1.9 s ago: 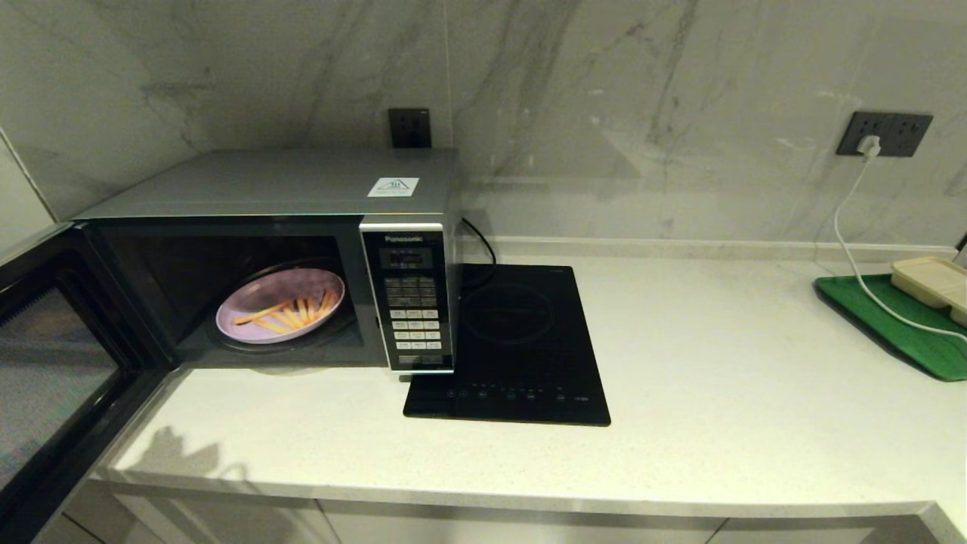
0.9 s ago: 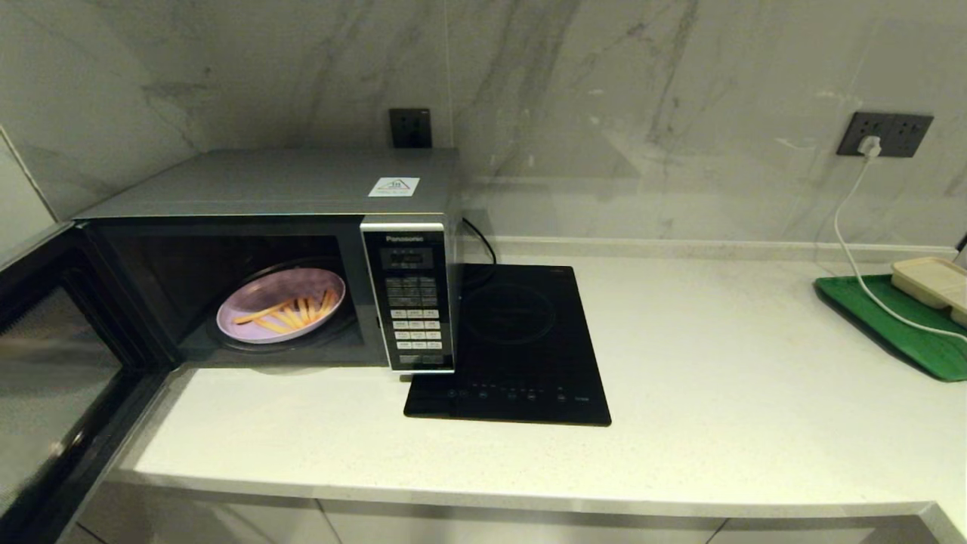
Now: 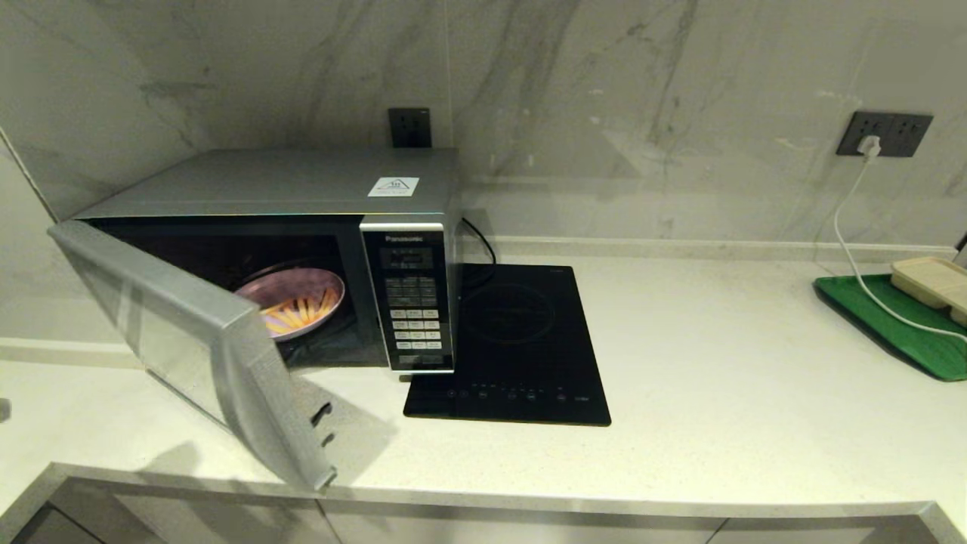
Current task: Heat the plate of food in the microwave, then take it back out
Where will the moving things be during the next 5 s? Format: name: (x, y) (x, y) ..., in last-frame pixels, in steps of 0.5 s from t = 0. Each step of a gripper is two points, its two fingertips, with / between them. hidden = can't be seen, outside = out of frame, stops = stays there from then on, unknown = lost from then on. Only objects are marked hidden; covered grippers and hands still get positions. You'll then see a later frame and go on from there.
silver microwave door with dark window: (198, 346) (228, 314) (228, 307) stops
robot's left gripper: outside (184, 413)/(186, 412) (288, 297)/(290, 296) (333, 293)/(335, 293) (344, 286)/(346, 286) (344, 281)/(346, 281) (330, 338)/(332, 338) (351, 405)/(353, 405) (405, 381)/(407, 381) (435, 394)/(437, 395) (431, 389)/(432, 389)

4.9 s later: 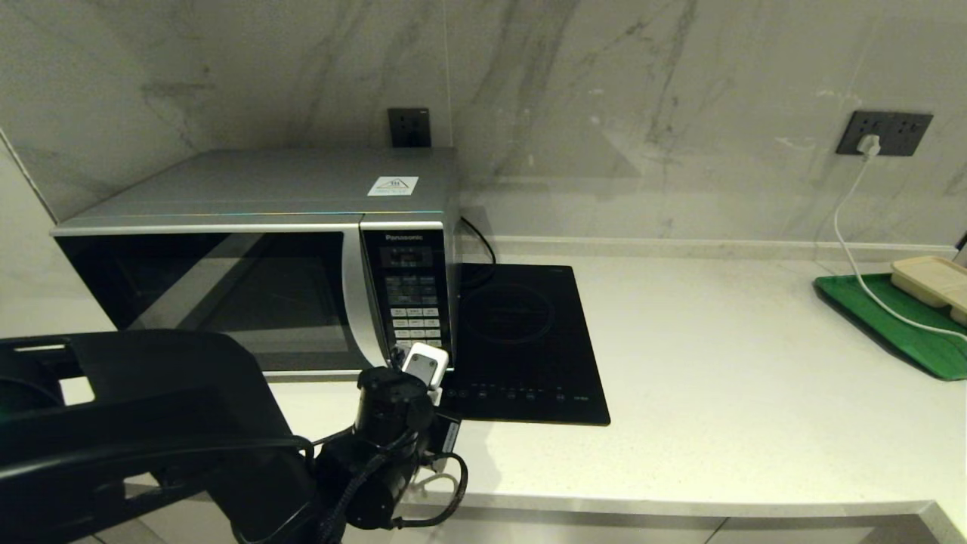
robot's left gripper: (433, 391)/(435, 391) (426, 387)/(428, 387) (421, 384)/(422, 385) (415, 380)/(416, 381) (419, 364)/(421, 364) (425, 364)/(427, 364) stops

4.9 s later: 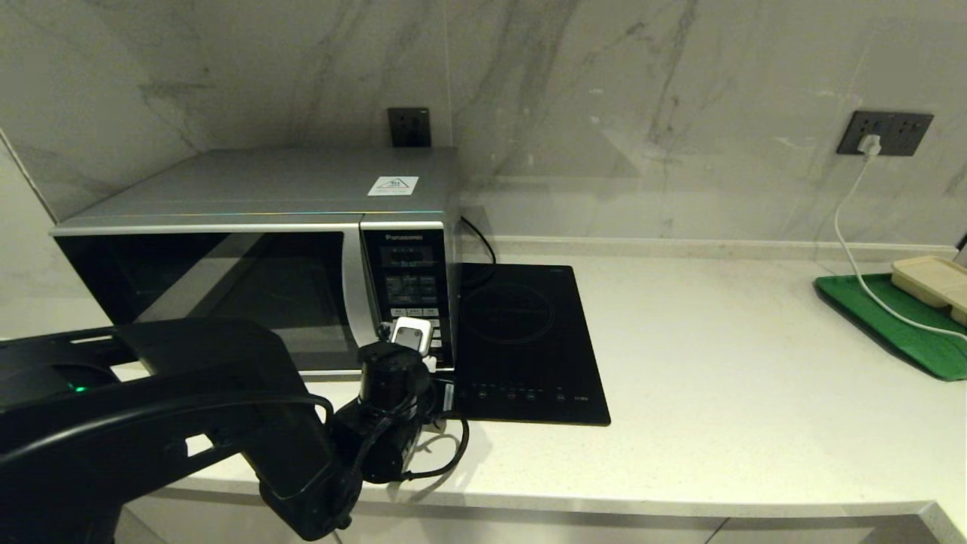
robot's left gripper: (430, 361)/(431, 361) (429, 360)/(431, 360) (428, 356)/(429, 357) (424, 384)/(425, 384) (402, 406)/(403, 407) (293, 343)/(295, 343) outside outside outside outside outside

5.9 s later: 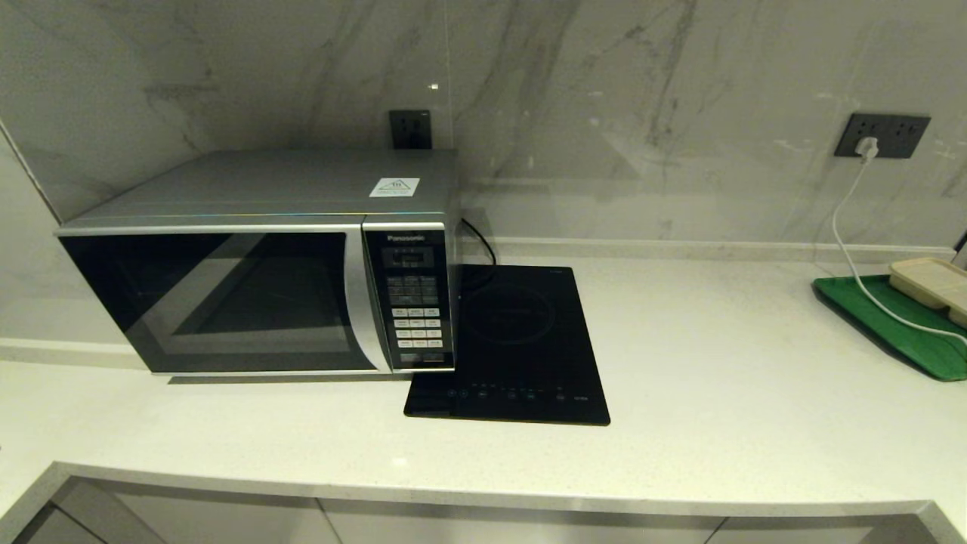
robot's left gripper: outside outside (227, 491)/(236, 494) (277, 365)/(279, 359) (287, 340)/(281, 348) (336, 326)/(349, 326) (344, 321)/(358, 323) (365, 318)/(378, 323) (369, 324)/(377, 331) (355, 350)/(362, 352) (326, 352)/(333, 351)

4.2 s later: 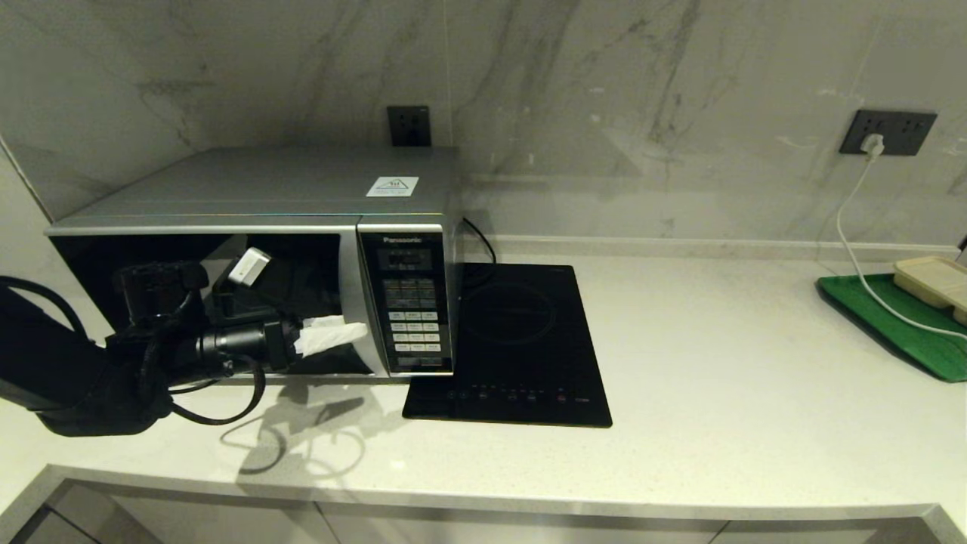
robot's left gripper: (369, 327)/(376, 333) (336, 357)/(342, 356) (327, 343)/(339, 343) (347, 328)/(364, 336) (360, 333)/(371, 343) (360, 338)/(370, 346) (325, 352)/(324, 351) (287, 369)/(292, 370) (255, 365)/(256, 365) (250, 246)/(253, 246) (244, 195)/(246, 196)

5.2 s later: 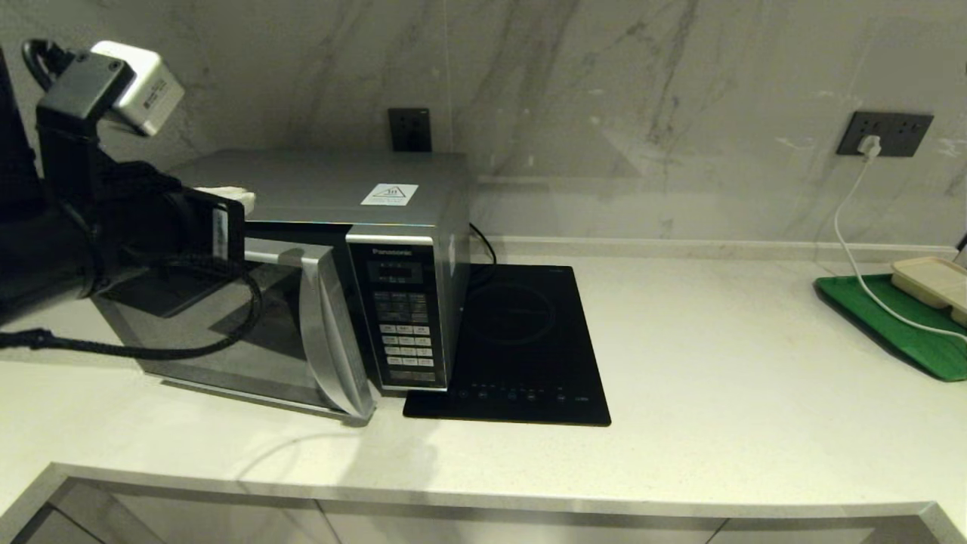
silver microwave door with dark window: (219, 319) (219, 319) (219, 319) (207, 331) (187, 352) (119, 393) (79, 400) (72, 394) (66, 388) (62, 383) (60, 379)
robot's left gripper: (246, 198)/(248, 199) (273, 226)/(275, 227) (301, 230)/(303, 230) (308, 247)/(311, 248) (255, 285)/(258, 286) (157, 334)/(160, 334) (36, 338)/(40, 338) outside outside outside outside

